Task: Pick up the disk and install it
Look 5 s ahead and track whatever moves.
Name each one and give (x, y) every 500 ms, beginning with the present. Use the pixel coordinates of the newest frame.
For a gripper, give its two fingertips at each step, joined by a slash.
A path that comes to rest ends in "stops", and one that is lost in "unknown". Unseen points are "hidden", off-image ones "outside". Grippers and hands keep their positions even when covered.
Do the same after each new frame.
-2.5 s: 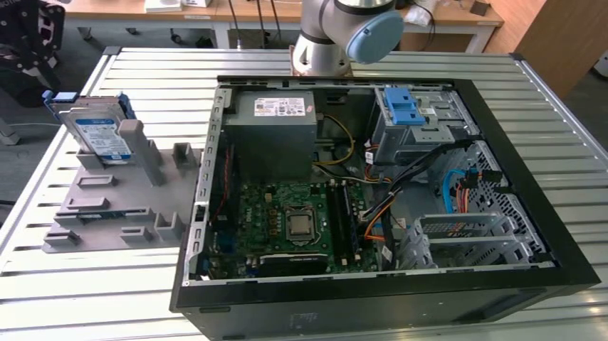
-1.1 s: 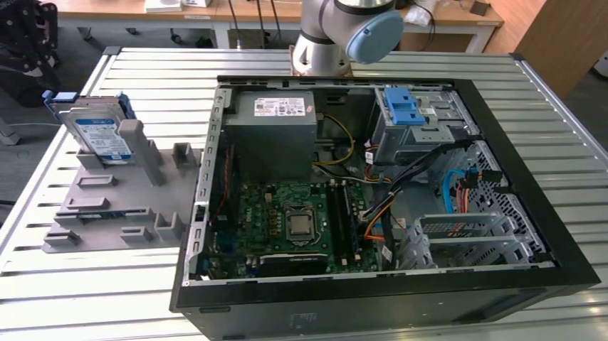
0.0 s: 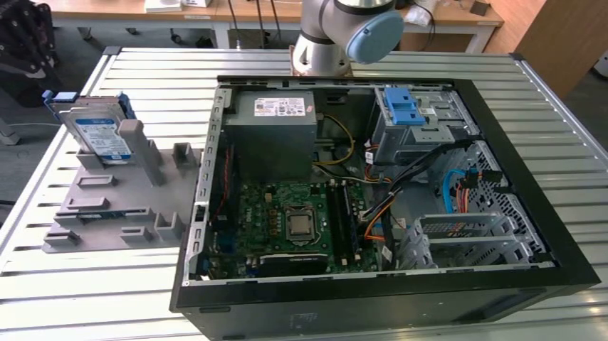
gripper: (54, 88)/(54, 88) (55, 89)/(55, 89) (58, 85)/(53, 92) (61, 82)/(51, 97) (65, 79)/(49, 101) (67, 80)/(50, 103) (68, 82)/(51, 106) (70, 84)/(54, 108) (71, 86)/(55, 110) stops

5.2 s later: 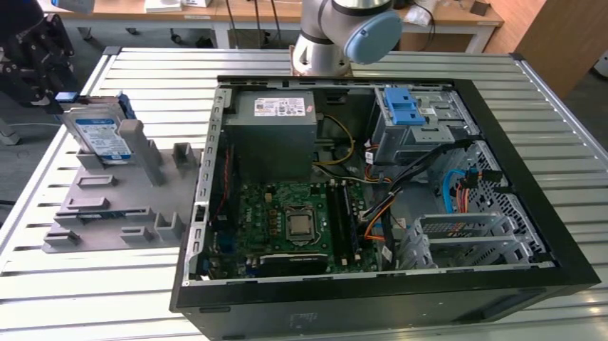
gripper: (73, 90)/(57, 114) (73, 90)/(57, 114) (74, 91)/(58, 114) (76, 94)/(61, 117) (78, 99)/(64, 121) (79, 101)/(66, 121) (79, 104)/(68, 120) (79, 104)/(68, 122) (80, 105)/(68, 124) stops

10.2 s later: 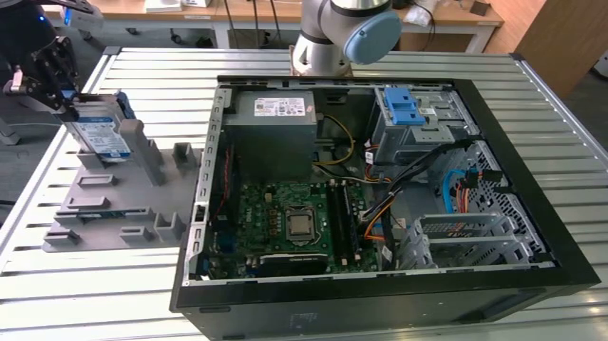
hard disk in blue caddy: (96, 127) (95, 126) (94, 125) (94, 123) (92, 121) (91, 119) (90, 117) (89, 115) (88, 113) stops
gripper: (78, 109)/(71, 121) (78, 109)/(71, 121) (77, 108)/(70, 119) (75, 105)/(68, 117) (74, 103)/(67, 114) (72, 101)/(66, 112) (71, 98)/(64, 110) (69, 96)/(62, 108) (68, 95)/(61, 106) stops

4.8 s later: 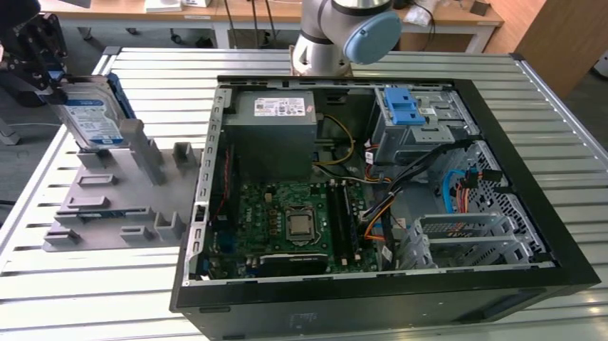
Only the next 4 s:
hard disk in blue caddy: (86, 111) (86, 110) (86, 109) (85, 109) (85, 108) (83, 107) (82, 105) stops
gripper: (67, 92)/(60, 104) (66, 91)/(59, 103) (66, 91)/(59, 102) (65, 90)/(58, 102) (65, 89)/(58, 101) (64, 88)/(57, 100) (63, 86)/(55, 98) (61, 83)/(53, 95) (59, 81)/(51, 92)

